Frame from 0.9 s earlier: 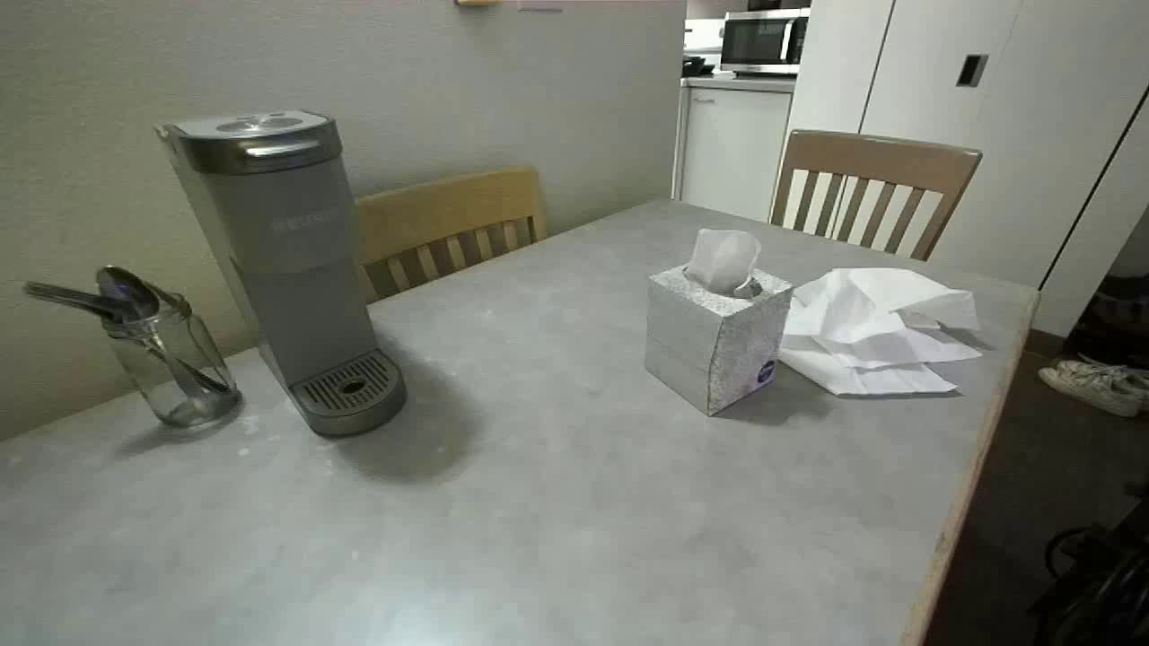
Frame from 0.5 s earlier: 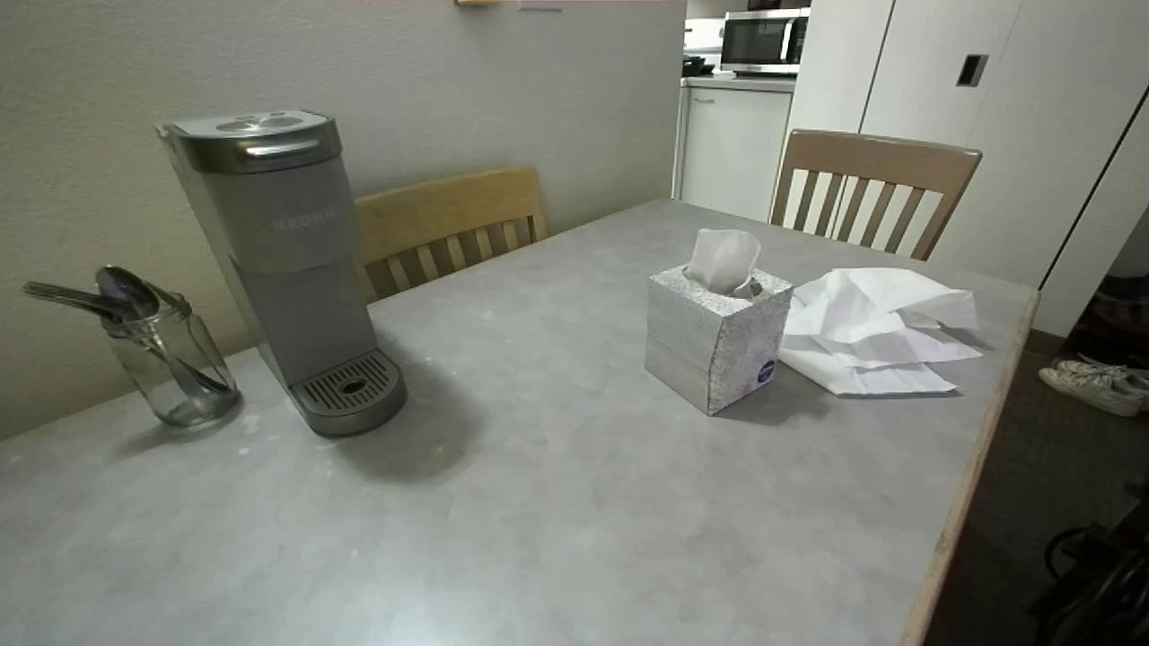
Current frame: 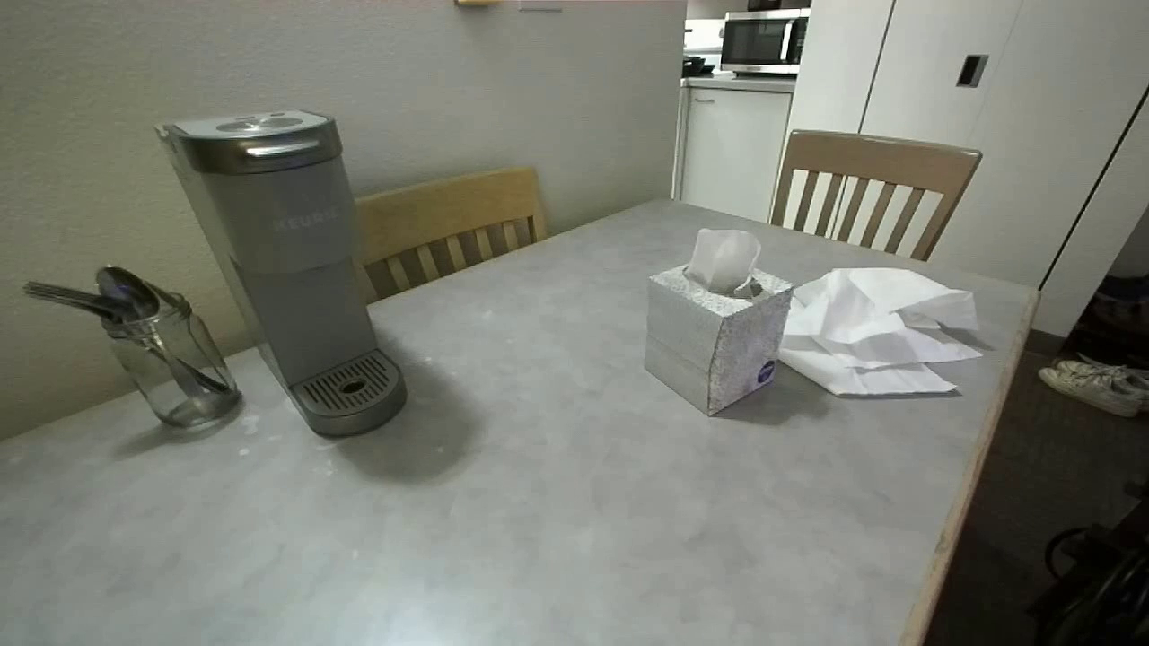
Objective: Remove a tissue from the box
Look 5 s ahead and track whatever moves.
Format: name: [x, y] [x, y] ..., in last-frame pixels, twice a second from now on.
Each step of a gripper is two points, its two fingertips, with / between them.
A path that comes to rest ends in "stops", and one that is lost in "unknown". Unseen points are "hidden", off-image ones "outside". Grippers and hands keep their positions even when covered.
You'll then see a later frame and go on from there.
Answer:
gripper: outside outside [872, 50]/[832, 54] [829, 89]/[790, 99] [814, 115]/[777, 132] [798, 125]/[760, 145] [802, 156]/[759, 181] [800, 177]/[759, 204] [799, 177]/[757, 203] [793, 193]/[744, 219] [760, 215]/[712, 245]

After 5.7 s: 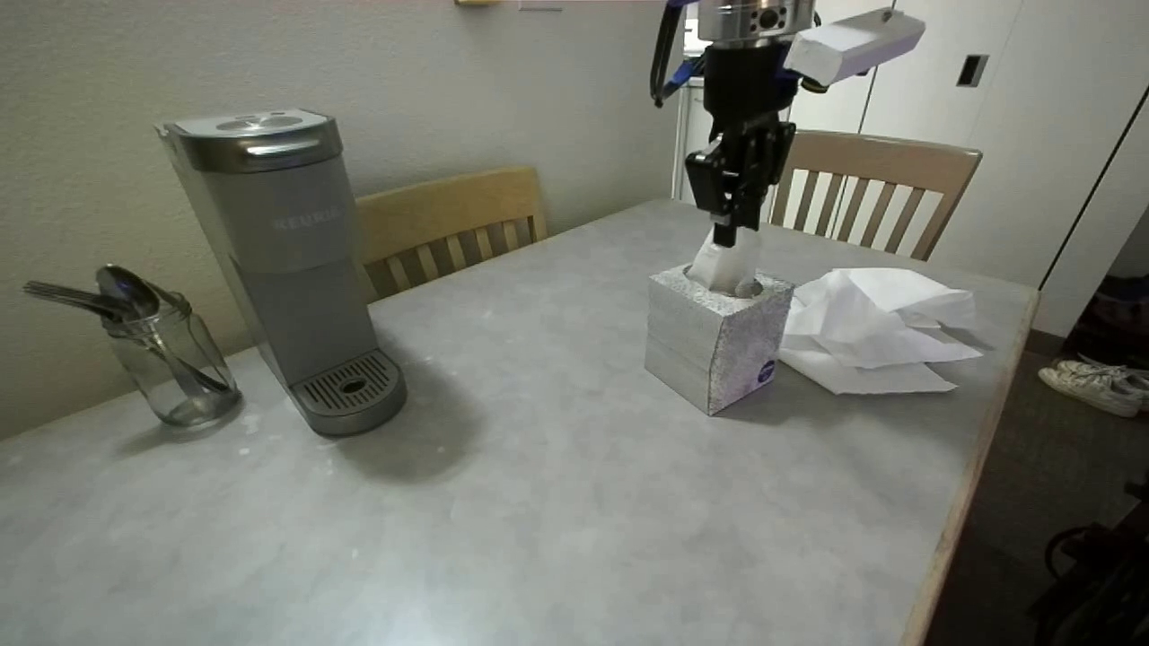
white tissue: [724, 264] [727, 250] [731, 237] [790, 162] [846, 94] [871, 82] [868, 154] [865, 227] [865, 281] [874, 308] [877, 314]
silver patterned tissue box: [718, 336] [719, 336] [720, 336] [737, 340] [752, 345] stops
gripper: [745, 228]/[723, 242] [727, 240]/[727, 241] [750, 191]/[750, 191] [828, 76]/[828, 76] outside outside [907, 49]/[907, 49] [891, 153]/[891, 154] [888, 239]/[888, 239] [904, 303]/[904, 303] [911, 318]/[913, 322]

